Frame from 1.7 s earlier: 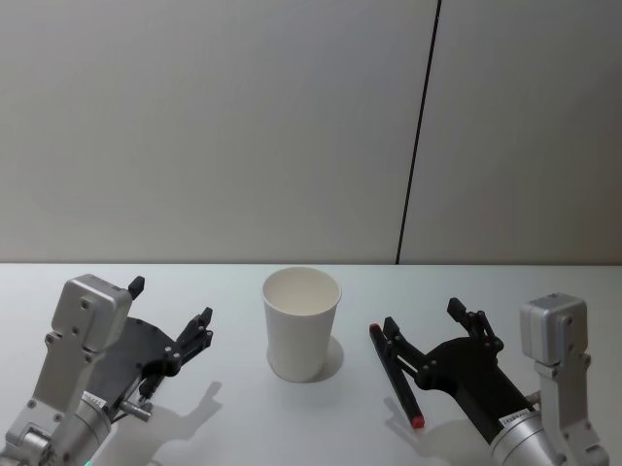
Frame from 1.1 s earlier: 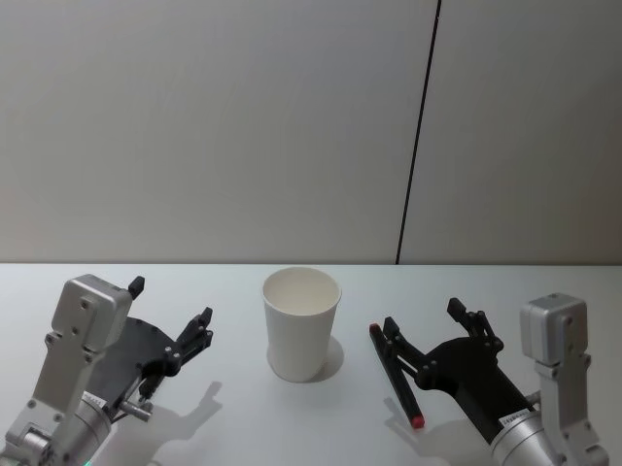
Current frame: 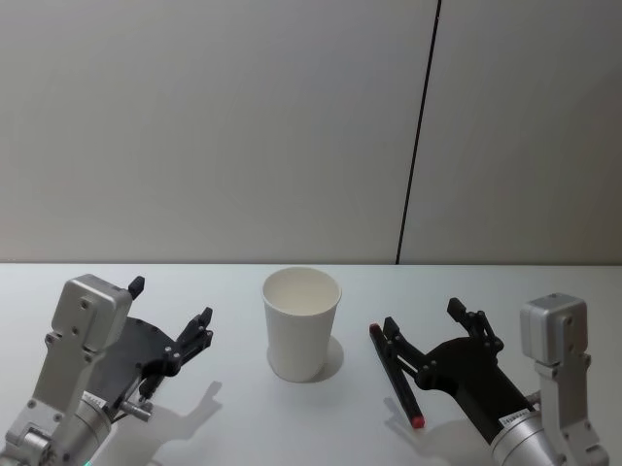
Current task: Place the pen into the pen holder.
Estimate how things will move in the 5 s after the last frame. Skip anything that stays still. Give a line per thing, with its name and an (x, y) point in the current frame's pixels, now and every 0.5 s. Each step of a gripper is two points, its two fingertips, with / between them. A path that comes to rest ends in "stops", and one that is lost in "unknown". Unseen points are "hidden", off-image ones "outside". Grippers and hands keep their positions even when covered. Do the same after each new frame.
right gripper: (390, 319)/(453, 301) (390, 319)/(453, 301) (390, 319)/(453, 301) (390, 319)/(453, 301) (390, 319)/(453, 301) (390, 319)/(453, 301) (390, 319)/(453, 300) (387, 310)/(450, 294) (379, 298)/(442, 286) (374, 298)/(437, 287) (373, 305)/(435, 293)

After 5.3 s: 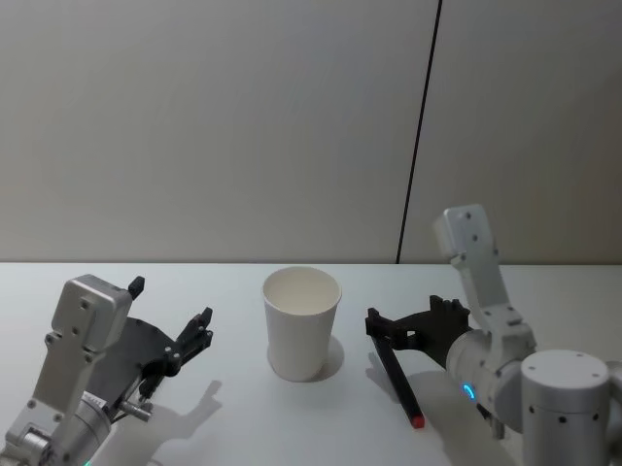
black marker with red ends: (397, 376) (397, 376) (397, 376) (397, 376) (397, 376) (397, 376) (397, 376) (398, 376) (397, 374) (396, 371) (389, 336)
right gripper: (372, 310)/(434, 297) (361, 323)/(422, 310) (353, 334)/(413, 319) (351, 342)/(410, 328) (353, 344)/(410, 331) (361, 341)/(400, 334) (371, 340)/(391, 336) (373, 340)/(390, 337) (373, 339)/(389, 335) (372, 336)/(389, 332) (368, 300)/(385, 296)

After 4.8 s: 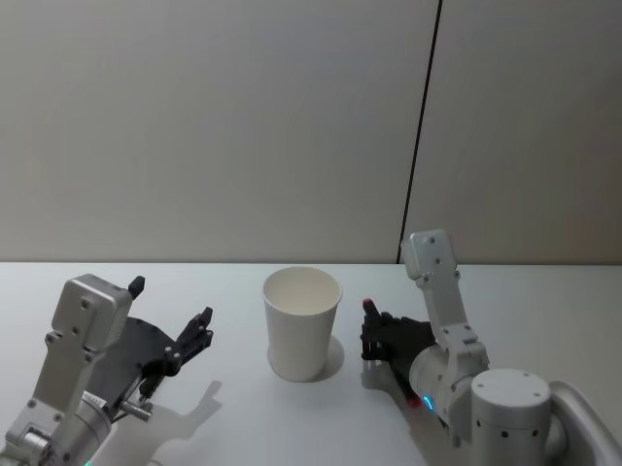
black marker with red ends: (391, 352) (386, 313) (388, 264) (368, 226) (349, 188) (329, 149) (312, 170) (295, 190) (298, 191) (298, 203) (295, 227)
right gripper: (368, 317)/(386, 314) (366, 274)/(384, 270) (372, 223)/(391, 220) (353, 183)/(372, 180) (333, 144)/(353, 139) (314, 104)/(334, 99) (293, 127)/(313, 120) (271, 150)/(293, 142) (274, 151)/(296, 142) (275, 162)/(296, 154) (272, 185)/(292, 177)

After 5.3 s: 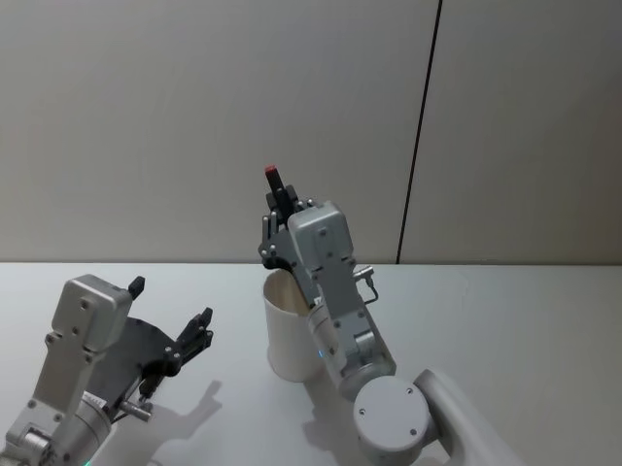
black marker with red ends: (294, 238) (291, 244) (303, 295) (305, 297) stops
left gripper: (140, 280)/(208, 311) (140, 280)/(208, 311) (140, 280)/(208, 311) (140, 280)/(208, 311) (140, 281)/(207, 313) (139, 285)/(205, 318) (139, 290)/(203, 323) (135, 306)/(197, 338) (130, 330)/(188, 359) (128, 344)/(184, 372) (128, 352)/(184, 377)
right gripper: (270, 195)/(290, 187) (265, 202)/(285, 194) (248, 208)/(297, 190) (251, 203)/(317, 178) (285, 203)/(352, 177) (333, 237)/(396, 208) (380, 272)/(440, 240) (401, 287)/(459, 254) (404, 289)/(462, 257) stops

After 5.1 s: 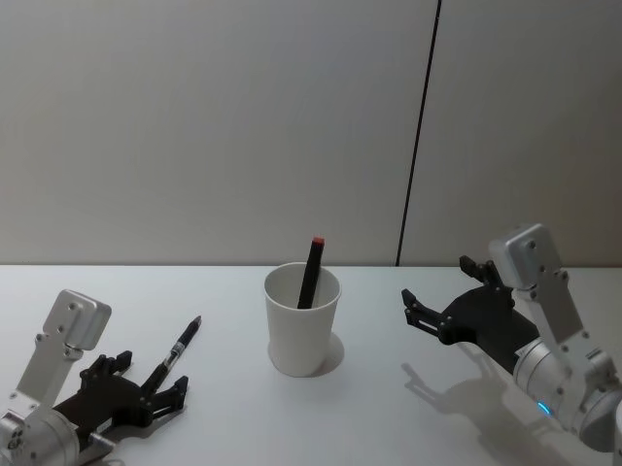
left gripper: (128, 353)/(184, 379) (129, 356)/(183, 380) (131, 358)/(183, 381) (134, 359)/(182, 381) (137, 361)/(181, 380) (140, 362)/(179, 379) (143, 363)/(177, 378) (145, 363)/(174, 376) (147, 365)/(171, 375) (148, 366)/(167, 374) (149, 367)/(164, 374)

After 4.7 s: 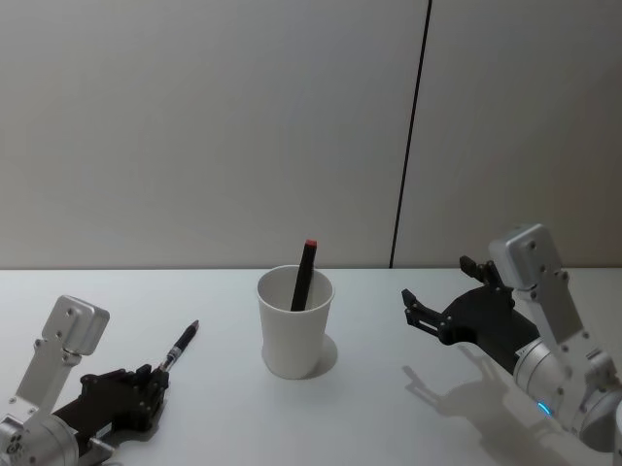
black and silver ballpoint pen: (166, 364) (169, 364) (169, 364) (169, 364) (169, 364) (169, 364) (170, 358) (179, 308) (185, 284) (187, 280) (217, 277)
left gripper: (149, 366)/(165, 374) (149, 367)/(163, 374) (149, 367)/(163, 374) (149, 367)/(163, 374) (149, 367)/(163, 374) (149, 367)/(163, 374) (150, 360)/(166, 367) (161, 315)/(178, 322) (166, 294)/(183, 302) (167, 290)/(185, 298) (195, 287)/(212, 297)
right gripper: (405, 291)/(464, 259) (405, 291)/(464, 259) (405, 291)/(464, 259) (405, 291)/(464, 259) (405, 291)/(464, 259) (405, 291)/(464, 259) (400, 296)/(460, 264) (391, 311)/(454, 287) (390, 318)/(453, 299) (387, 319)/(450, 301) (359, 309)/(418, 293)

